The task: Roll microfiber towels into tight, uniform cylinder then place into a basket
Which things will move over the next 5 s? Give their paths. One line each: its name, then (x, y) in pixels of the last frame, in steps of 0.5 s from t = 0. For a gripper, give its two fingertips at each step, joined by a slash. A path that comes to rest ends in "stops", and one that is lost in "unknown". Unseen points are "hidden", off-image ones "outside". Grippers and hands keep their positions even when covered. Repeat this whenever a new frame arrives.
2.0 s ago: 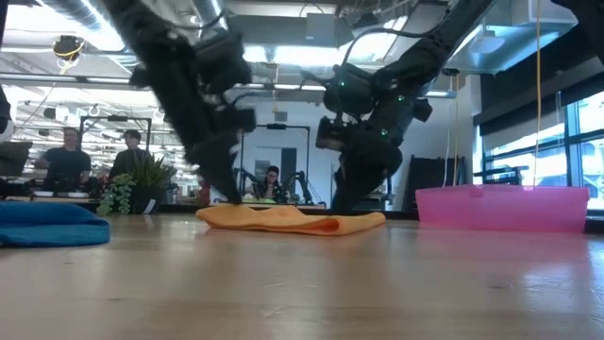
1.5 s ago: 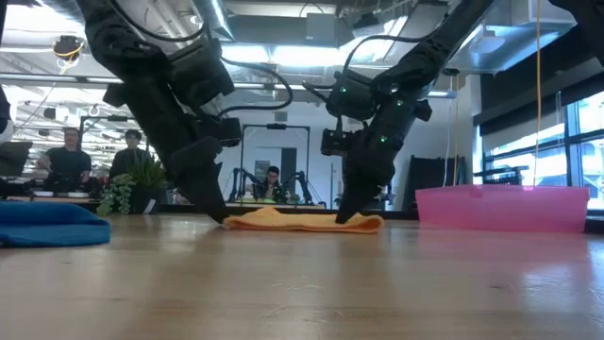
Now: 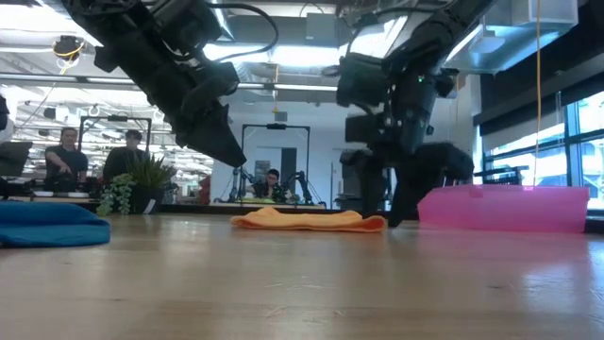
orange microfiber towel: (308, 221) (309, 220) (308, 214) (305, 202) (314, 202) (325, 204) (333, 205) (332, 208) (326, 214) (322, 215) (315, 216)
robot's left gripper: (241, 165)/(245, 162) (241, 165)/(245, 162) (241, 165)/(245, 162) (241, 166)/(244, 163) (240, 166)/(244, 163) (240, 166)/(244, 163) (240, 166)/(244, 163) (240, 166)/(244, 163) (268, 145)/(274, 142) (294, 195)/(299, 194) (264, 224)/(268, 224)
robot's right gripper: (391, 227)/(366, 221) (379, 231)/(372, 229) (357, 203)/(356, 203) (341, 187)/(341, 187) (354, 196)/(354, 196) (352, 175)/(352, 175) (364, 188)/(364, 188) (358, 187)/(362, 188) (346, 151)/(349, 154) (359, 181)/(359, 186) (367, 190)/(366, 195)

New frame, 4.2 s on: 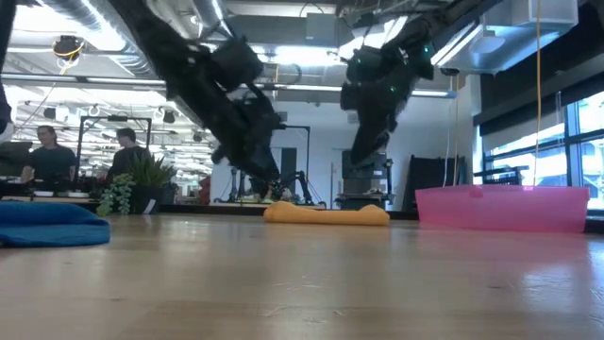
orange microfiber towel: (326, 214) (318, 215) (314, 217) (310, 220) stops
robot's left gripper: (276, 179)/(282, 177) (286, 210)/(291, 210) (255, 232)/(258, 231) (261, 208)/(264, 206) (262, 189)/(263, 187) (254, 192)/(254, 191) stops
robot's right gripper: (353, 157)/(354, 164) (366, 189)/(365, 194) (376, 187)/(372, 195) (395, 183)/(385, 191) (384, 174)/(374, 180) (383, 153)/(377, 160) (374, 124)/(367, 132) (361, 191)/(355, 191) (374, 235)/(364, 229) (368, 222)/(358, 216) (376, 234)/(369, 228)

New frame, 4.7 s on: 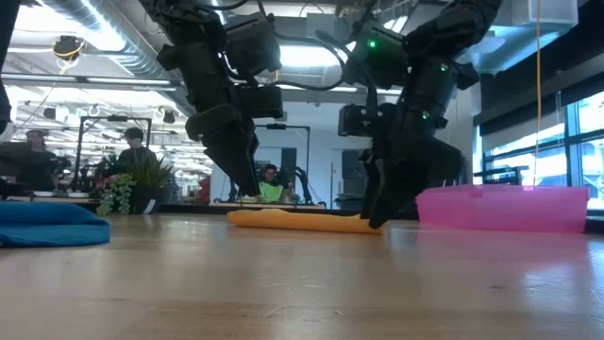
orange microfiber towel: (309, 221) (309, 221) (309, 221) (311, 219) (316, 216) (321, 213) (323, 212) (325, 212) (325, 213) (325, 217) (328, 212)
robot's left gripper: (258, 194)/(255, 194) (258, 194)/(255, 194) (258, 194)/(255, 194) (256, 205)/(254, 207) (255, 220)/(255, 222) (256, 230)/(256, 233) (255, 231)/(254, 234) (257, 230)/(256, 234) (262, 229)/(260, 233) (264, 229)/(263, 232) (284, 196)/(286, 198)
robot's right gripper: (373, 226)/(364, 221) (375, 237)/(370, 232) (366, 233)/(366, 233) (364, 231)/(364, 231) (366, 231)/(366, 231) (363, 203)/(362, 203) (368, 181)/(368, 181) (362, 174)/(362, 174) (366, 206)/(366, 207) (368, 216)/(368, 216) (370, 218)/(370, 218)

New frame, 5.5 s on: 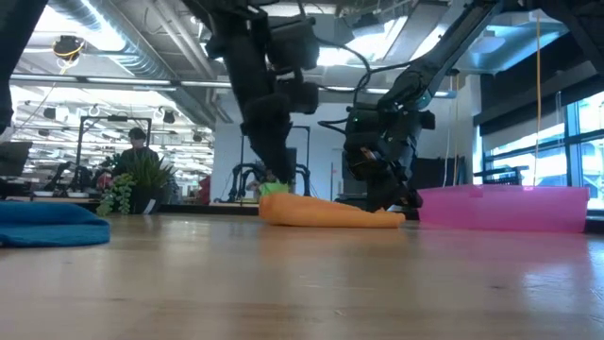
orange microfiber towel: (327, 212) (325, 210) (324, 207) (323, 206) (326, 210) (329, 210) (332, 212) (335, 214) (339, 213) (343, 215) (343, 215)
robot's left gripper: (286, 182)/(287, 181) (282, 197)/(284, 197) (288, 186)/(288, 186) (290, 172)/(290, 172) (292, 195)/(292, 195) (295, 204)/(295, 204) (289, 219)/(289, 219) (289, 220)/(289, 220) (289, 220)/(289, 220) (285, 226)/(285, 226) (286, 226)/(286, 226)
robot's right gripper: (369, 218)/(370, 218) (369, 218)/(369, 218) (370, 219)/(370, 220) (372, 220)/(372, 220) (373, 221)/(373, 222) (374, 222)/(374, 222) (372, 220)/(374, 222) (369, 211)/(376, 217) (367, 150)/(371, 158) (395, 165)/(390, 170) (403, 207)/(395, 207)

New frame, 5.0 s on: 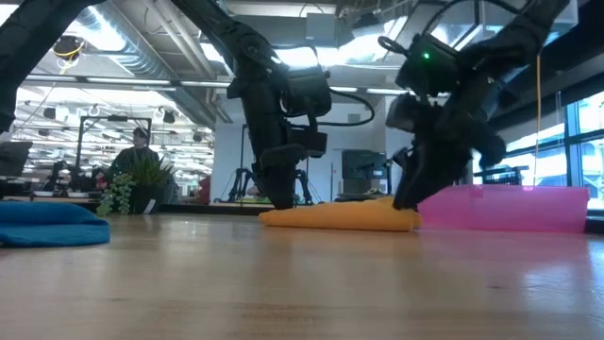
orange microfiber towel: (343, 215) (342, 215) (345, 212) (348, 208) (351, 204) (344, 213) (349, 204) (352, 205) (355, 209) (354, 214) (353, 215)
robot's right gripper: (403, 207)/(395, 207) (397, 231)/(391, 229) (396, 234)/(396, 234) (394, 190)/(394, 191) (392, 177)/(392, 178) (389, 210)/(390, 211) (385, 174)/(385, 175) (385, 180)/(385, 181) (399, 194)/(400, 195) (409, 215)/(410, 216) (401, 214)/(403, 216)

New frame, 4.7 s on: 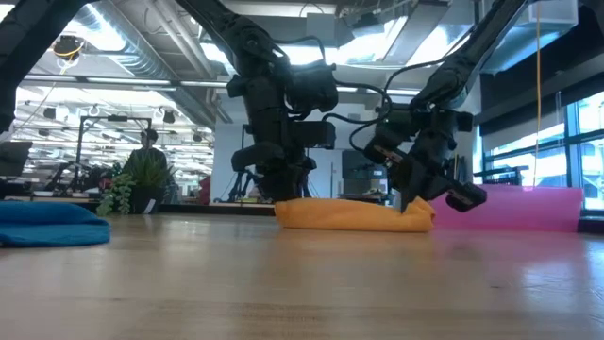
robot's left gripper: (292, 228)/(292, 228) (291, 228)/(291, 228) (295, 227)/(295, 227) (297, 218)/(295, 220) (298, 186)/(297, 187) (301, 191)/(299, 191) (299, 204)/(297, 205) (297, 202)/(297, 202) (293, 197)/(293, 197) (307, 178)/(307, 178) (302, 186)/(302, 186)
robot's right gripper: (408, 216)/(411, 218) (399, 217)/(403, 219) (391, 212)/(408, 224) stops

